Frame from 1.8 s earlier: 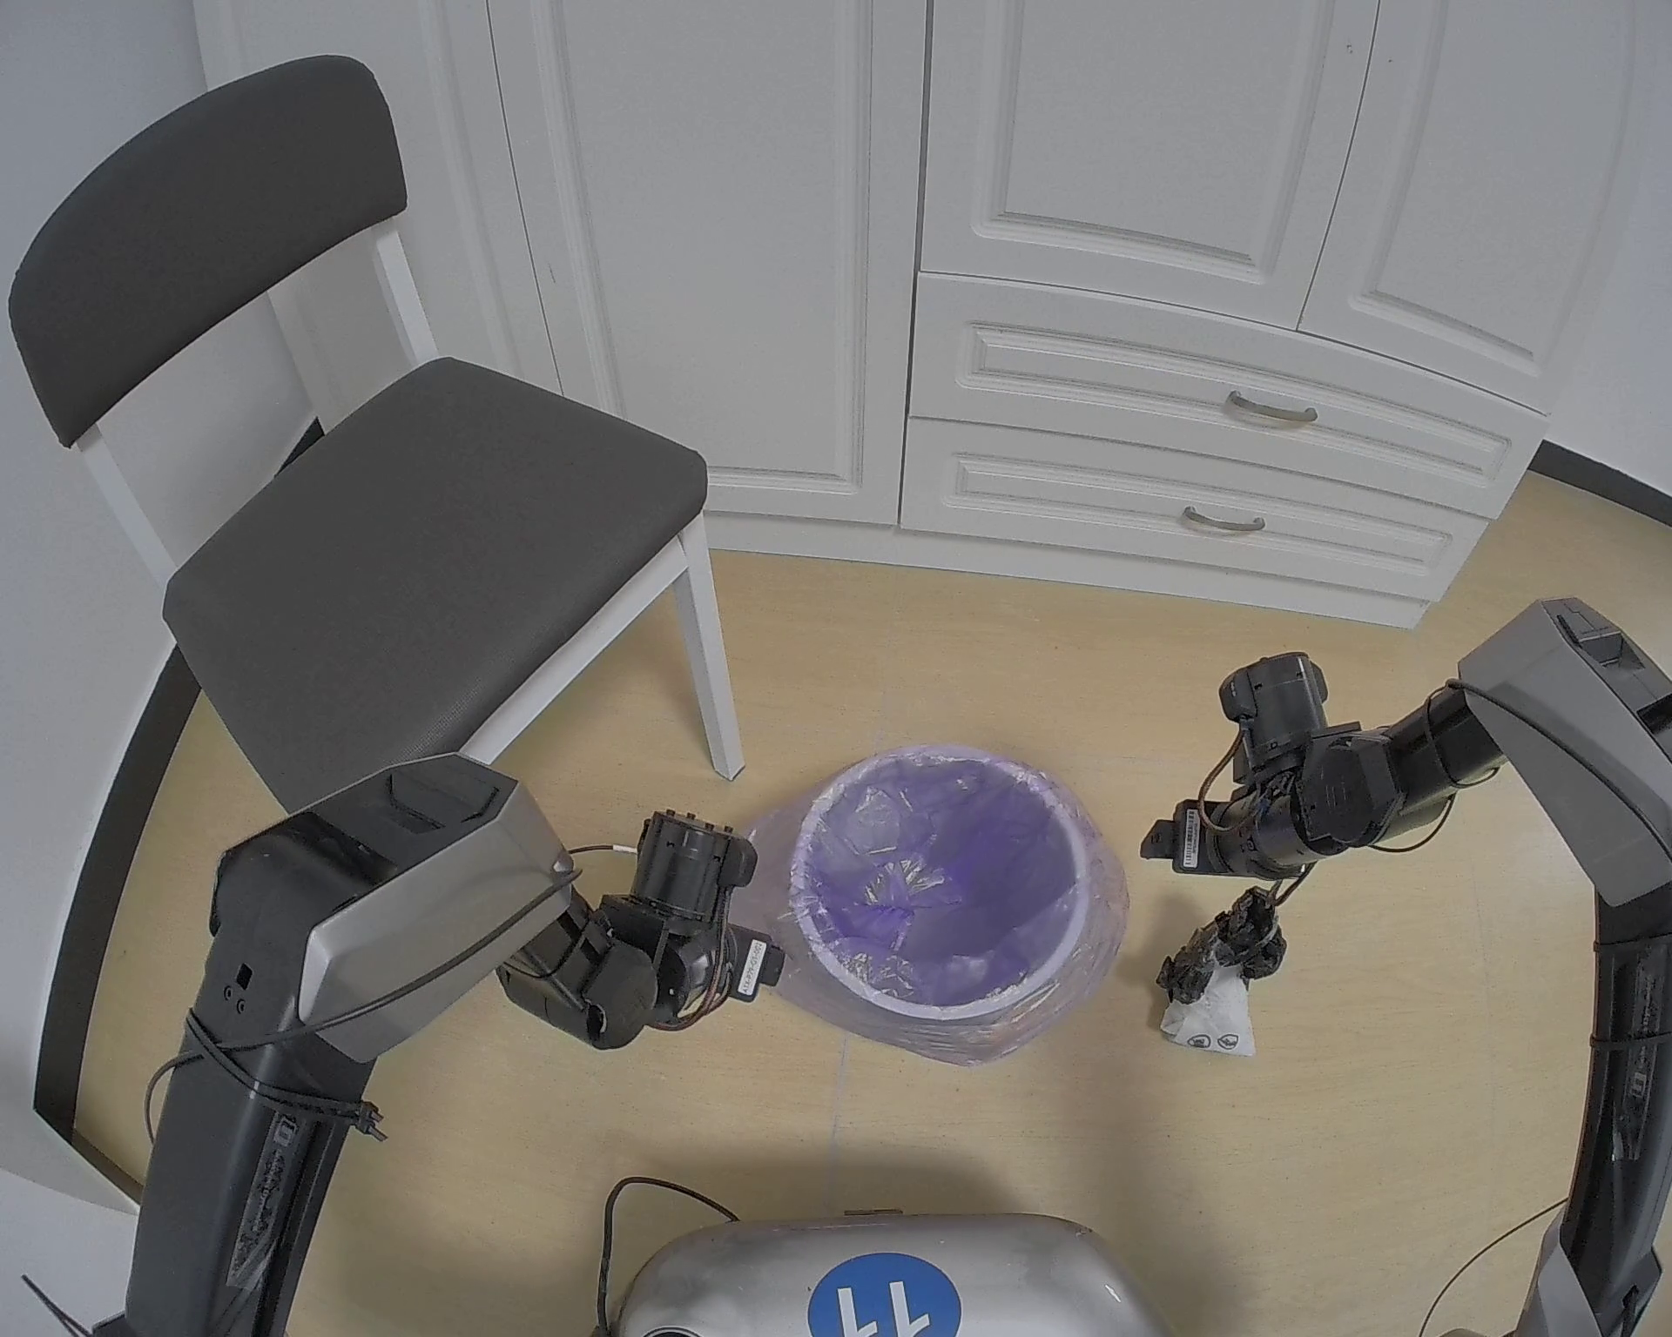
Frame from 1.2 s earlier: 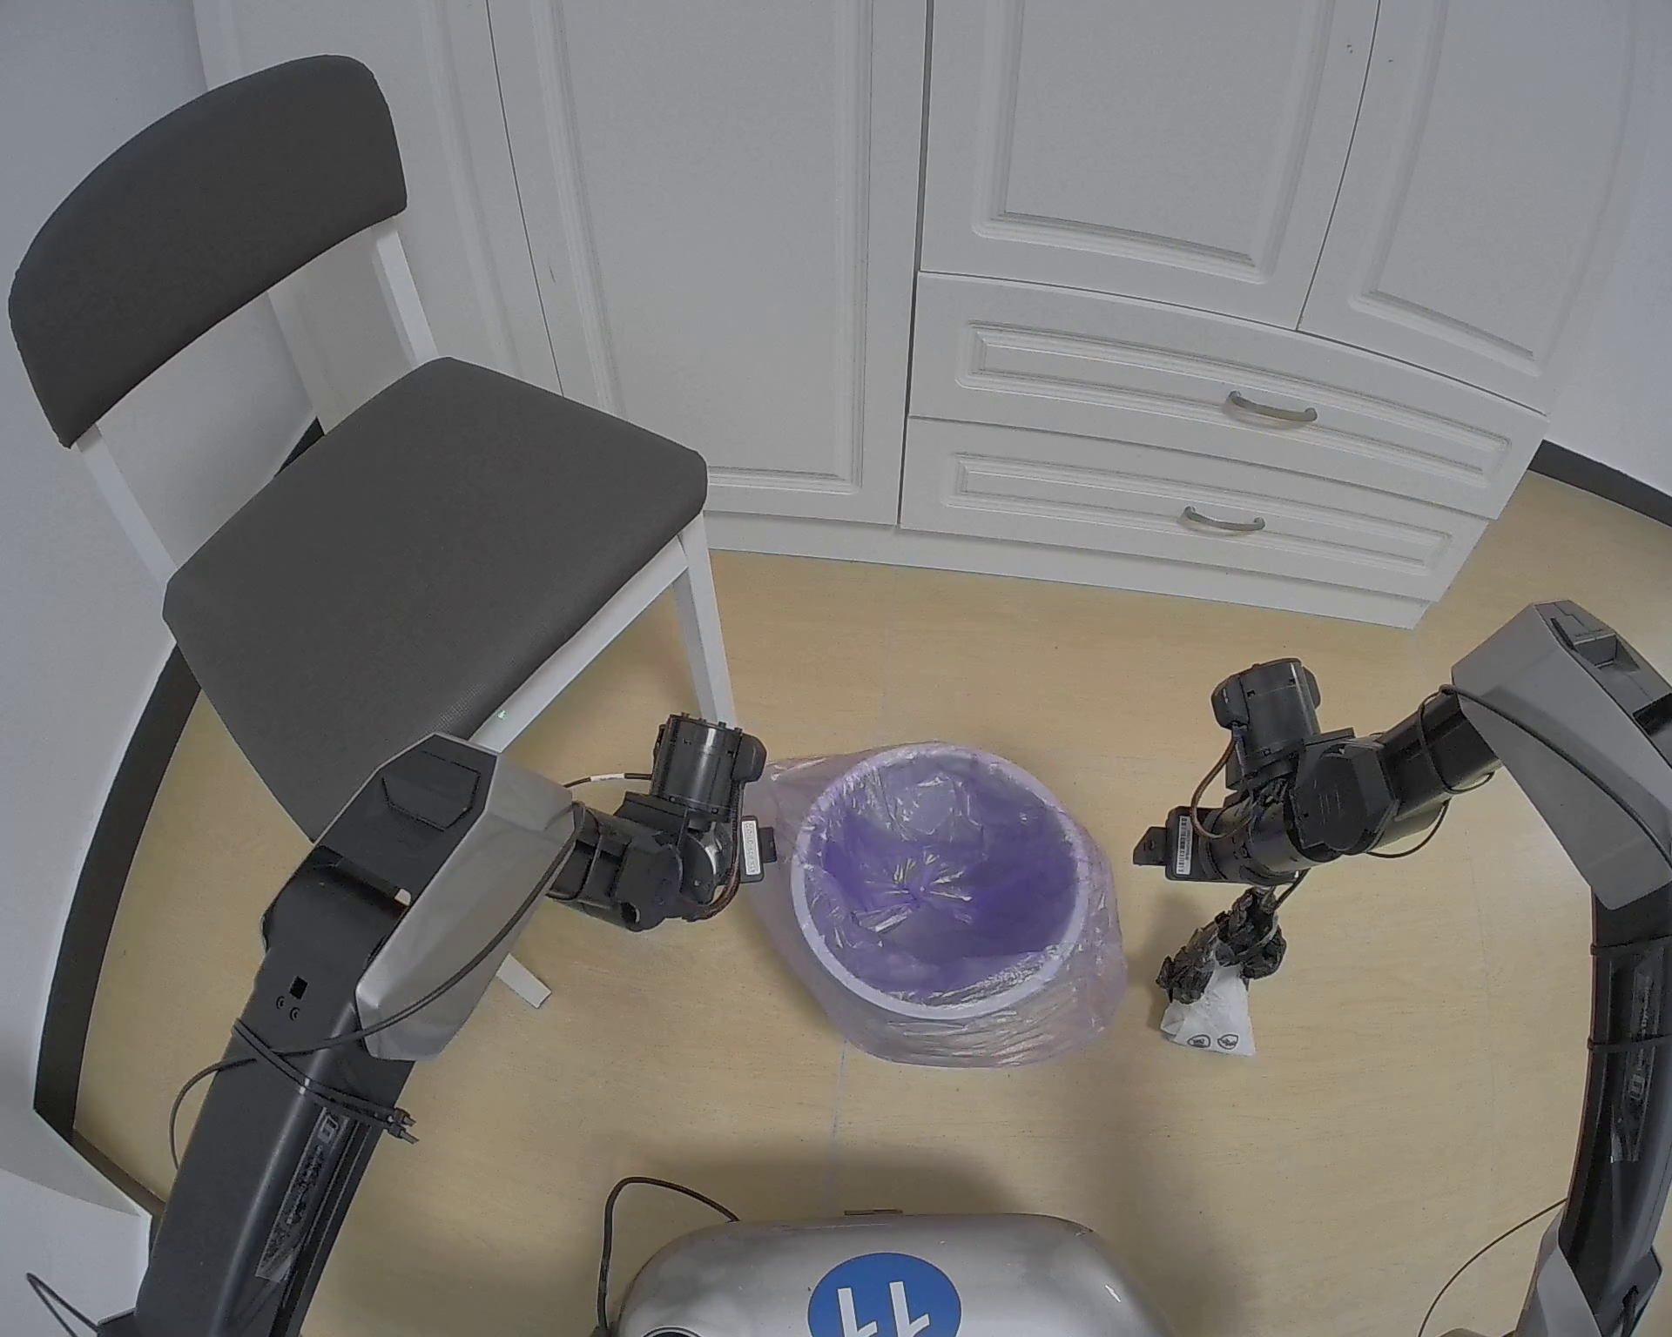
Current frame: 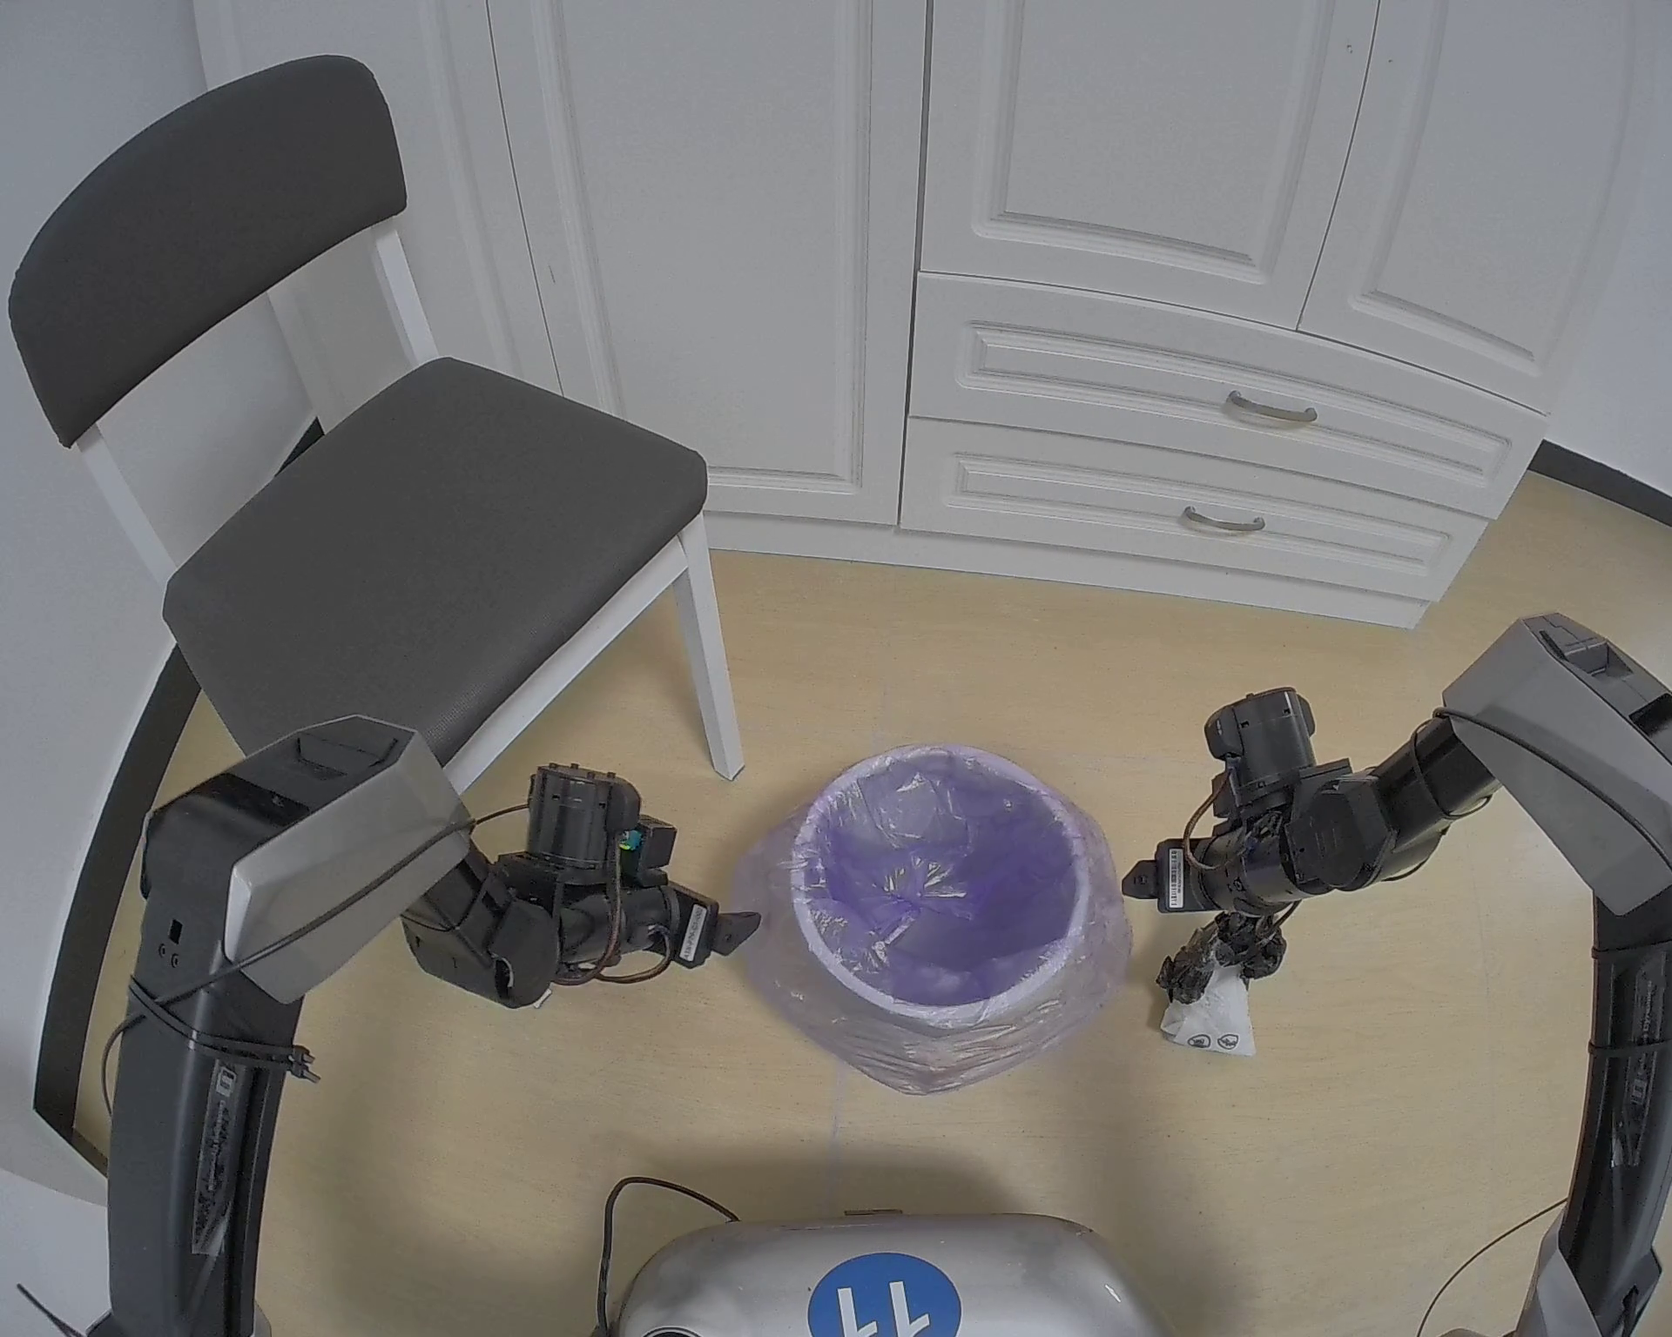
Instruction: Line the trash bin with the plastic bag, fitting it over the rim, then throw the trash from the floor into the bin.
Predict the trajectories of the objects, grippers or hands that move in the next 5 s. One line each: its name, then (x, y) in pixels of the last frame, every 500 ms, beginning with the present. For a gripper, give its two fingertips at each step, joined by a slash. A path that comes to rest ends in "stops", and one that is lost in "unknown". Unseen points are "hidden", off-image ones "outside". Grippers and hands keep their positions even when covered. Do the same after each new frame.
robot's left gripper: (658, 875)/(753, 917) (681, 903)/(755, 972) (711, 862)/(784, 930) (668, 891)/(733, 959) (687, 908)/(744, 984) (770, 861)/(832, 944) (801, 898)/(804, 903) (770, 891)/(773, 895) (784, 883)/(800, 899) (719, 903)/(792, 972) (686, 883)/(764, 957)
robot's right gripper: (1133, 889)/(1236, 884) (1133, 888)/(1236, 883) (1136, 890)/(1238, 883) (1147, 906)/(1247, 892) (1149, 910)/(1248, 895) (1149, 906)/(1248, 891) (1150, 903)/(1249, 888) (1147, 909)/(1246, 893) (1143, 927)/(1242, 908) (1125, 1008)/(1207, 947) (1071, 1032)/(1139, 962)

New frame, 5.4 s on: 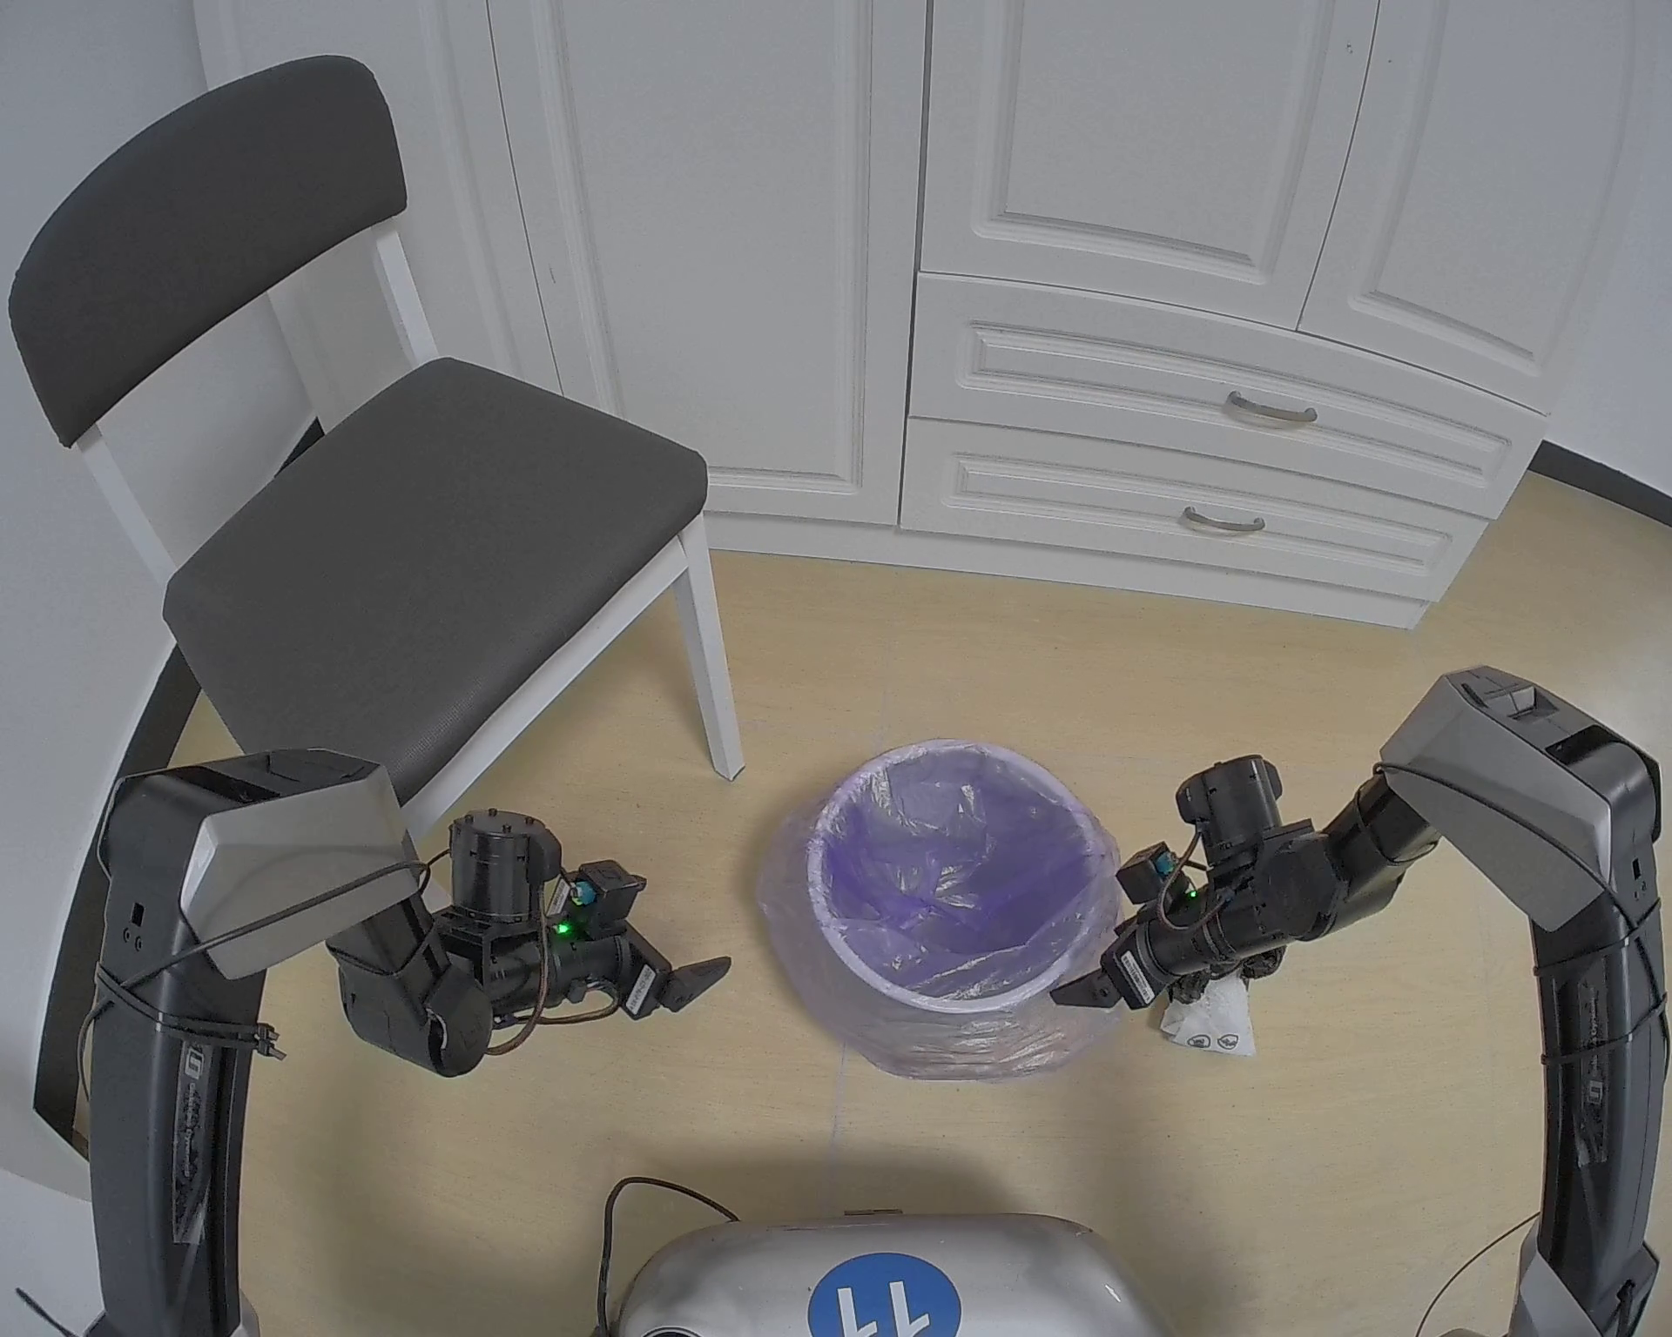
purple plastic bag: (946, 911) (951, 911) (956, 911) (937, 906) (923, 904) (915, 906) stops
round trash bin: (954, 877) (954, 877) (954, 877) (937, 872) (927, 870) (924, 870) stops
robot's left gripper: (643, 884)/(724, 959) (606, 887)/(690, 961) (605, 889)/(690, 963) (602, 874)/(687, 947) (592, 876)/(679, 947) (594, 873)/(683, 942) (574, 875)/(667, 940) (567, 883)/(667, 937) (530, 894)/(644, 937) (452, 920)/(588, 965) (362, 862)/(519, 896)
robot's right gripper: (1060, 993)/(1119, 934) (1109, 944)/(1112, 941) (1108, 922)/(1111, 919) (1064, 915)/(1067, 912) (1074, 916)/(1077, 913) (1040, 906)/(1042, 904) (1031, 932)/(1086, 890) (1077, 893)/(1141, 846) (1152, 846)/(1250, 824) (1280, 849)/(1392, 835) (1370, 771)/(1481, 757)

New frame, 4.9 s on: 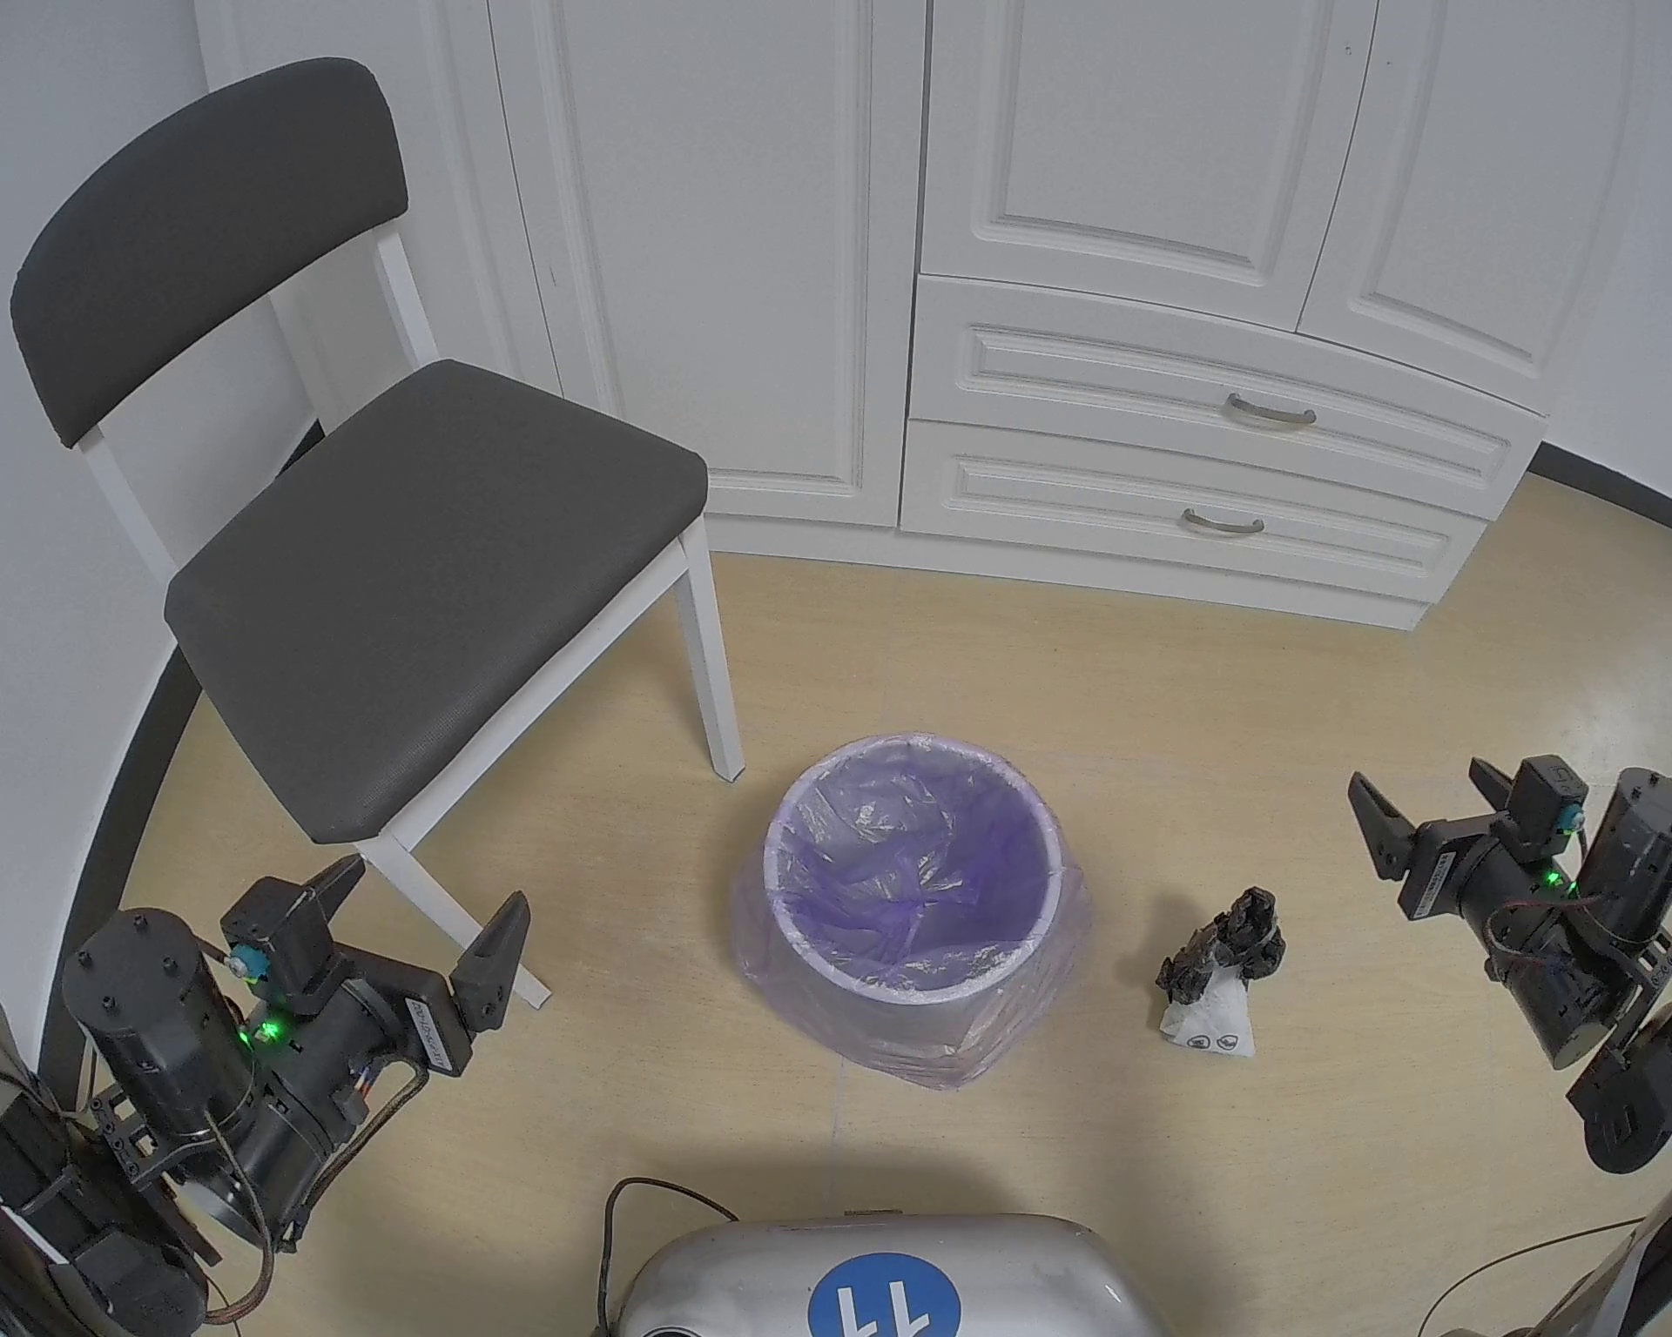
crumpled black and white trash: (1217, 974) (1217, 974) (1217, 974) (1217, 974) (1217, 974) (1217, 974) (1217, 974) (1215, 928) (1198, 743) (1176, 543) (1036, 693)
robot's left gripper: (360, 867)/(516, 901) (349, 814)/(514, 855) (292, 741)/(461, 779) (263, 720)/(434, 765) (246, 712)/(415, 753) (245, 712)/(413, 753) (252, 725)/(421, 769) (251, 723)/(420, 767) (232, 704)/(404, 753) (192, 673)/(370, 731) (157, 643)/(333, 697)
robot's right gripper: (1362, 781)/(1474, 767) (1386, 799)/(1496, 782) (1294, 864)/(1399, 851) (1204, 899)/(1298, 909) (1209, 913)/(1294, 937) (1203, 890)/(1281, 934) (1205, 908)/(1283, 950) (1252, 897)/(1257, 900) (1283, 736)/(1290, 739) (1227, 534)/(1234, 537) (1043, 695)/(1051, 696)

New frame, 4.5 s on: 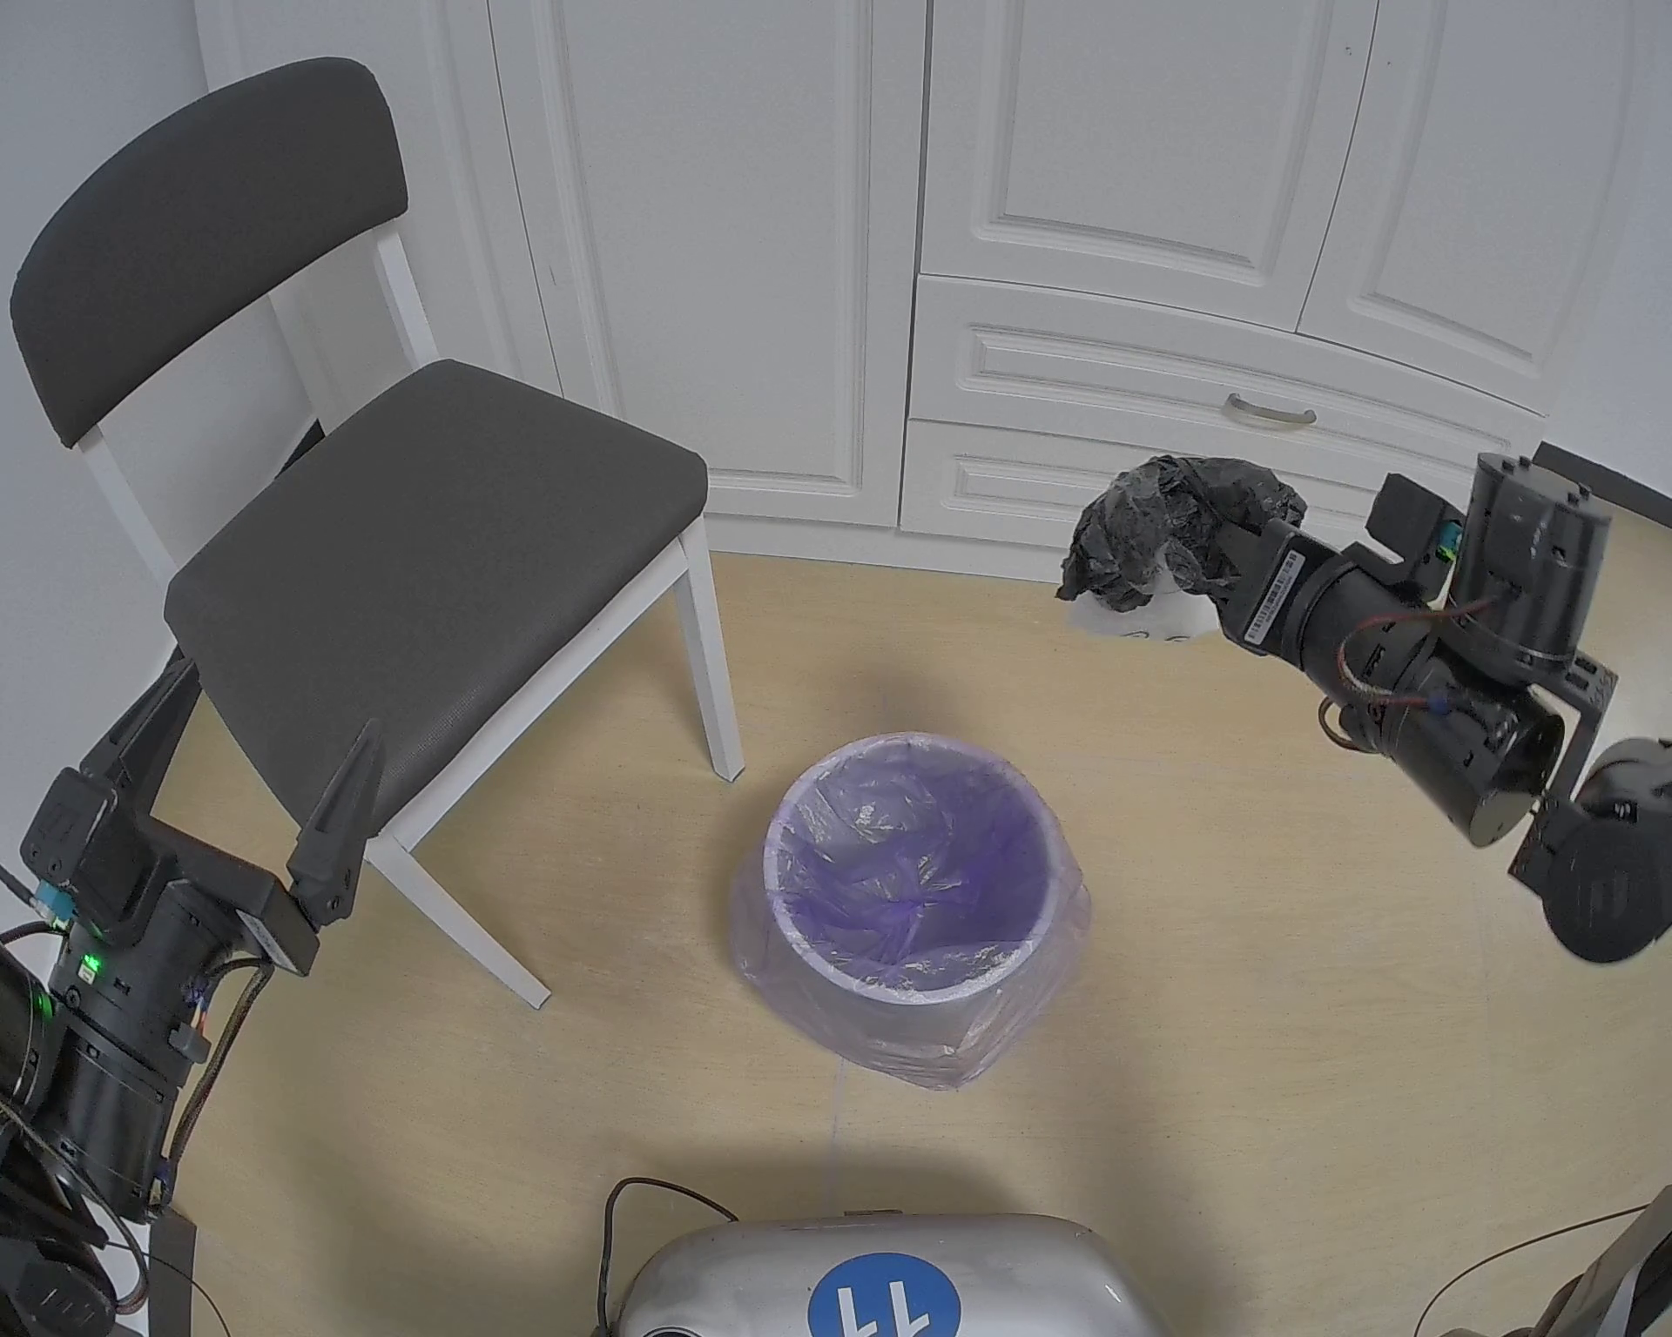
crumpled black and white trash: (1176, 543) (1036, 693) (931, 825) (934, 884) (912, 850) (911, 884) (918, 901) (925, 914) (919, 897) (914, 881) (918, 875)
robot's left gripper: (192, 673)/(370, 731) (157, 643)/(333, 697) (137, 629)/(313, 681) (136, 637)/(312, 692) (147, 649)/(323, 706) stops
robot's right gripper: (1227, 534)/(1234, 537) (1043, 695)/(1051, 696) (963, 811)/(970, 814) (961, 863)/(967, 866) (944, 817)/(949, 820) (948, 869)/(954, 871) (945, 875)/(951, 877) (959, 904)/(965, 905) (949, 844)/(955, 846) (942, 874)/(957, 880) (898, 773)/(1002, 820)

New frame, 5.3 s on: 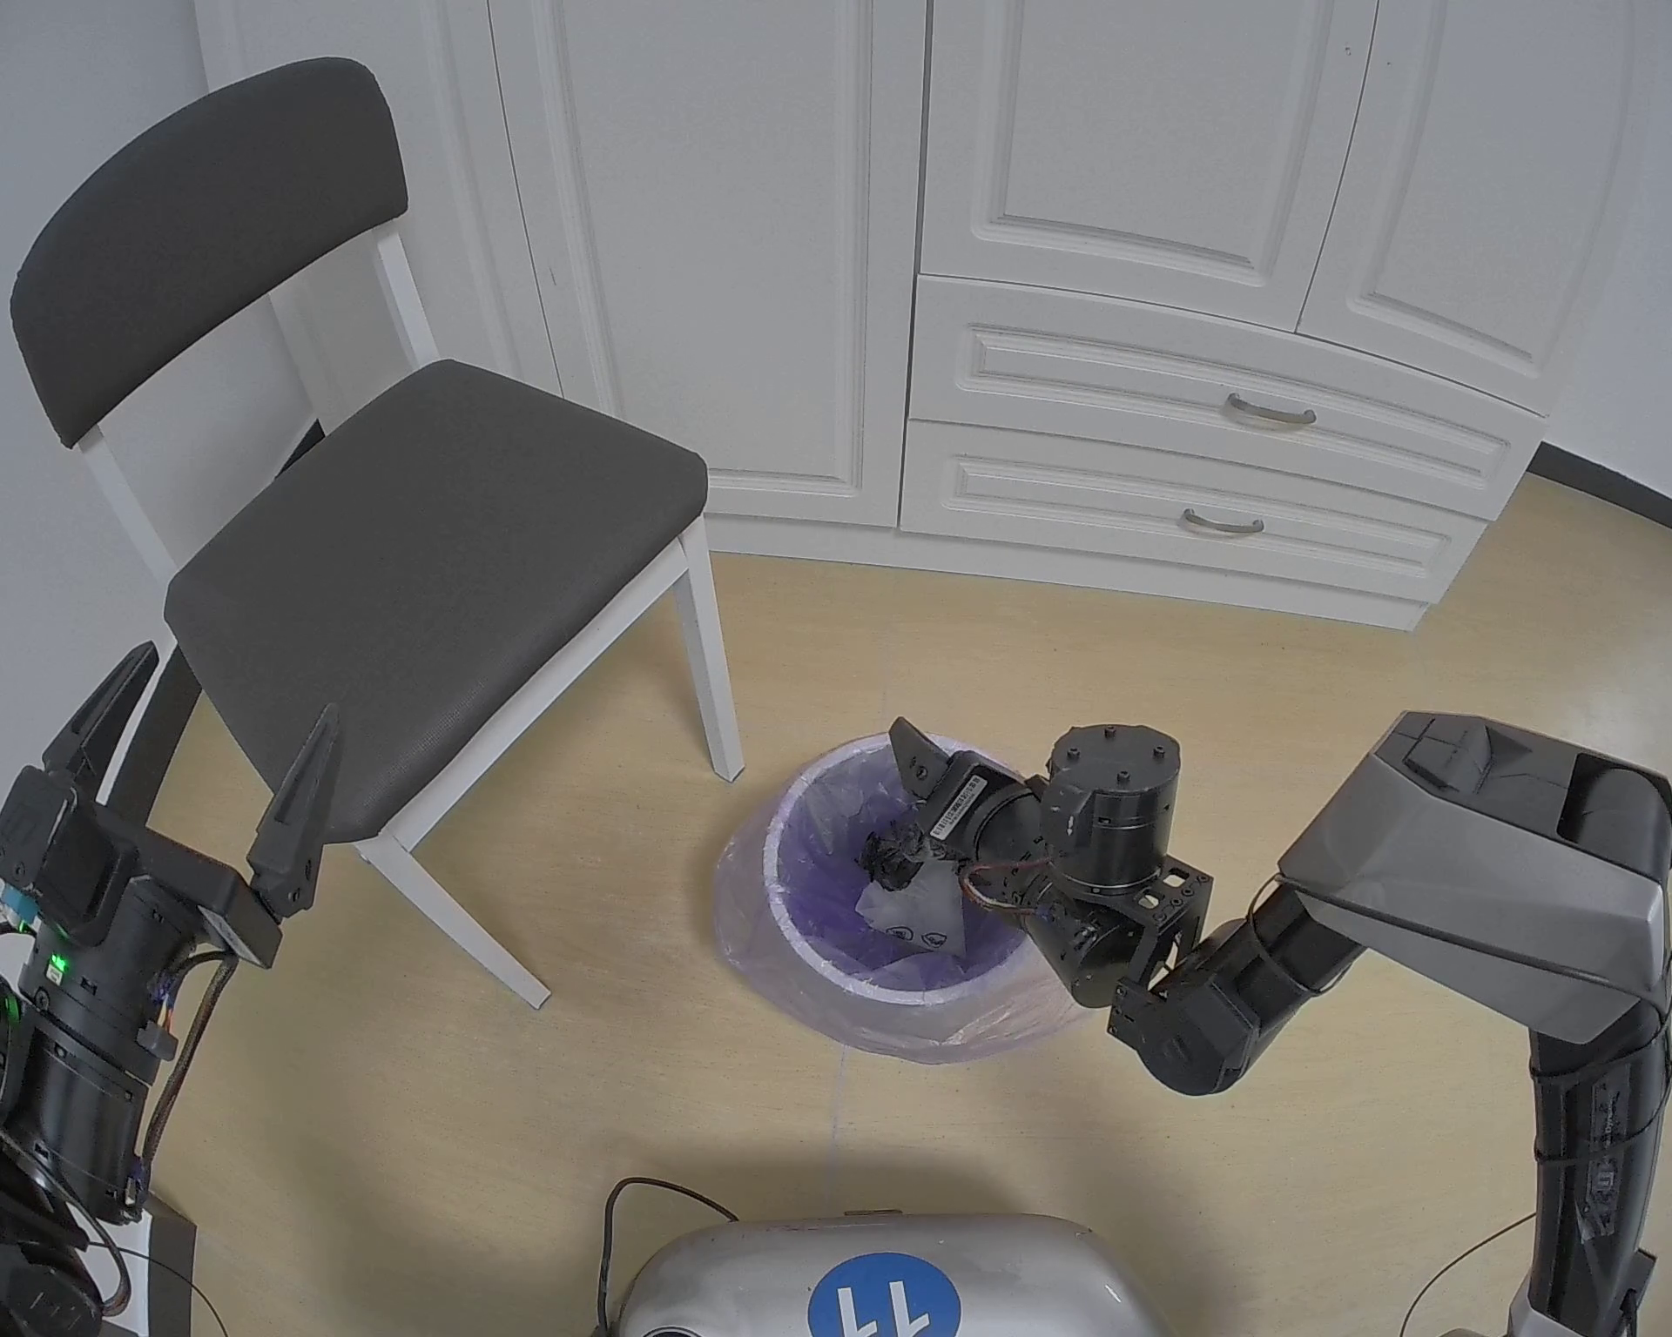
robot's left gripper: (152, 658)/(328, 716) (153, 656)/(328, 715) (164, 670)/(340, 731) (173, 679)/(350, 744) (197, 721)/(371, 787) (180, 782)/(335, 823) (80, 788)/(216, 806) outside/(97, 811) outside/(5, 895) outside/(44, 1052) (27, 1101)/(134, 1135)
robot's right gripper: (903, 729)/(1009, 782) (929, 749)/(1019, 806) (879, 818)/(969, 871) (871, 824)/(966, 874) (1038, 786)/(1168, 771) (1382, 795)/(1496, 775) (1649, 796)/outside outside outside outside outside

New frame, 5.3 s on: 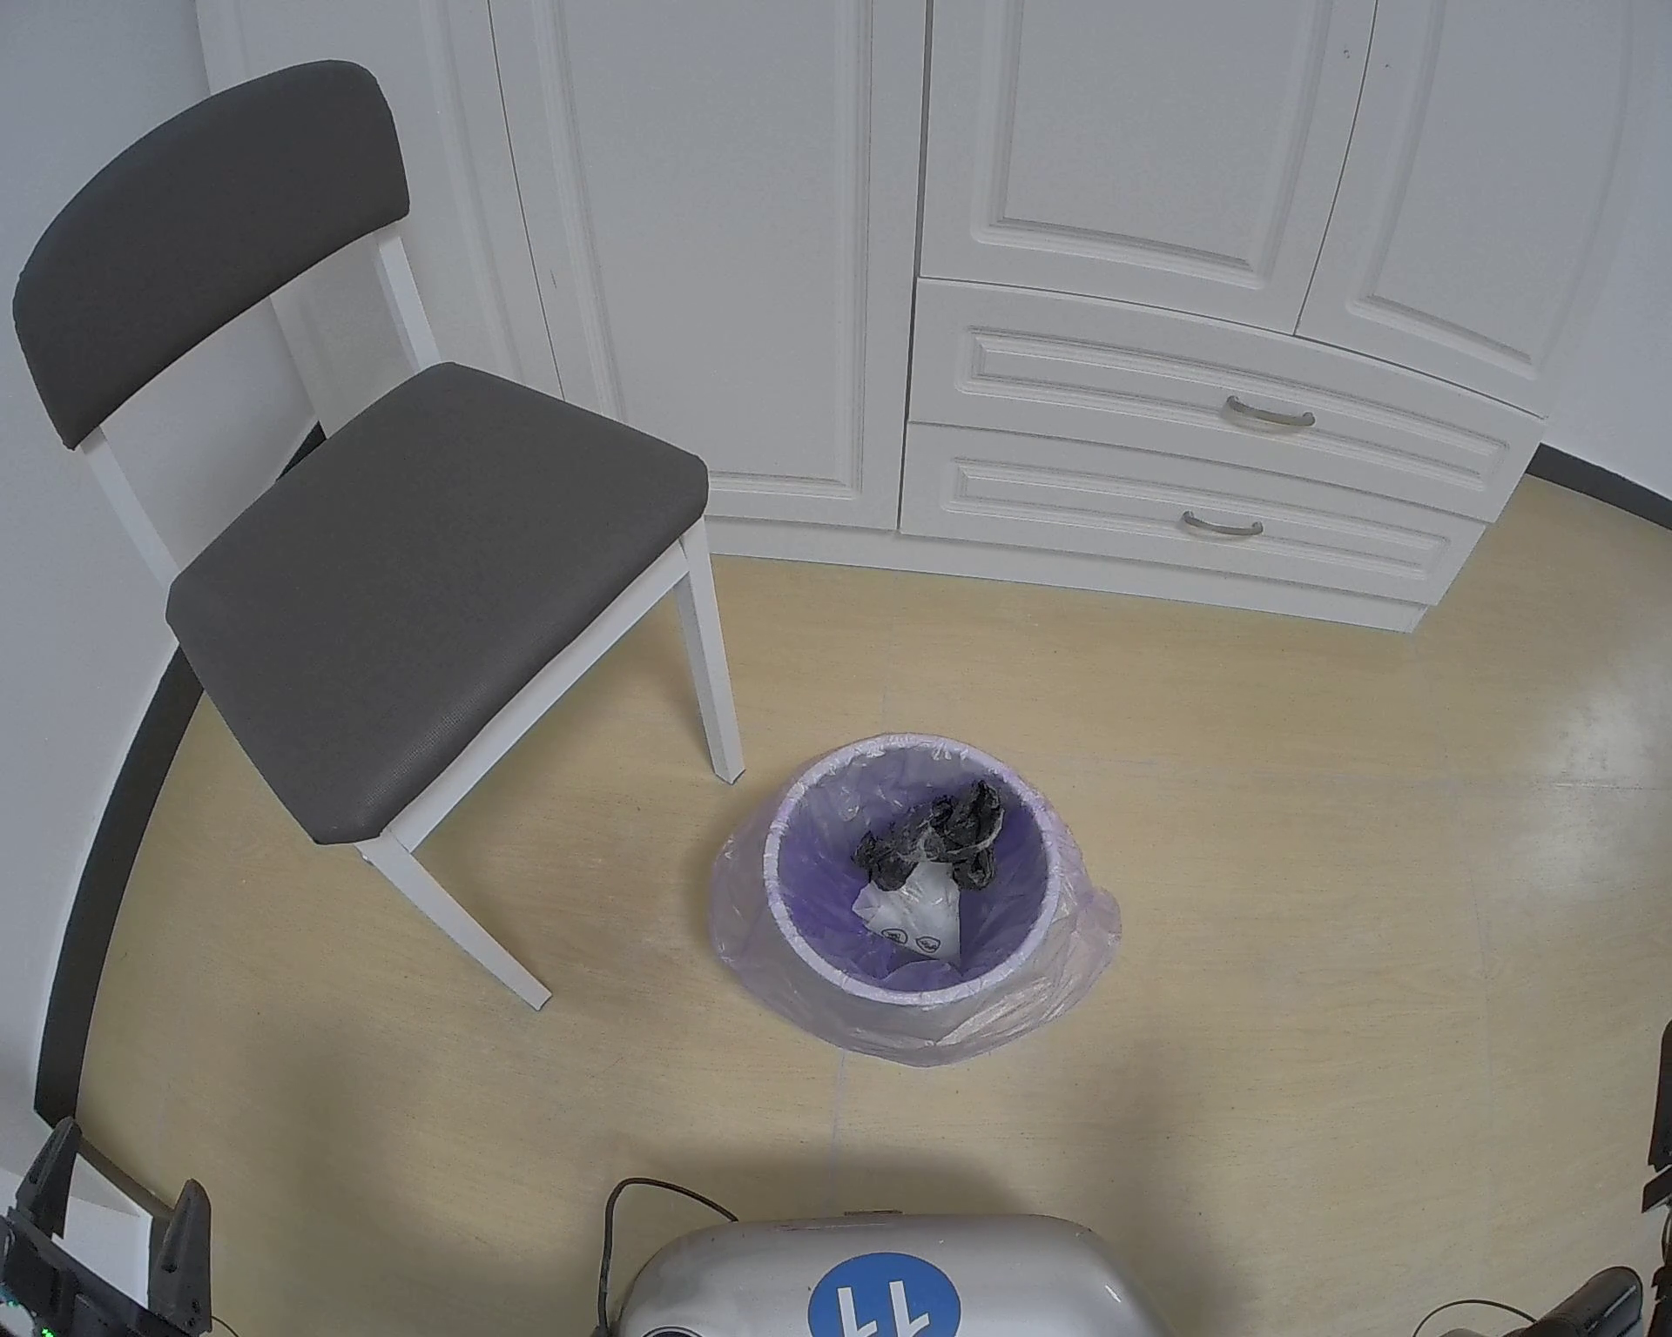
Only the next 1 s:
robot's right gripper: outside (1611, 1084)/outside (1556, 1139)/(1647, 1077)

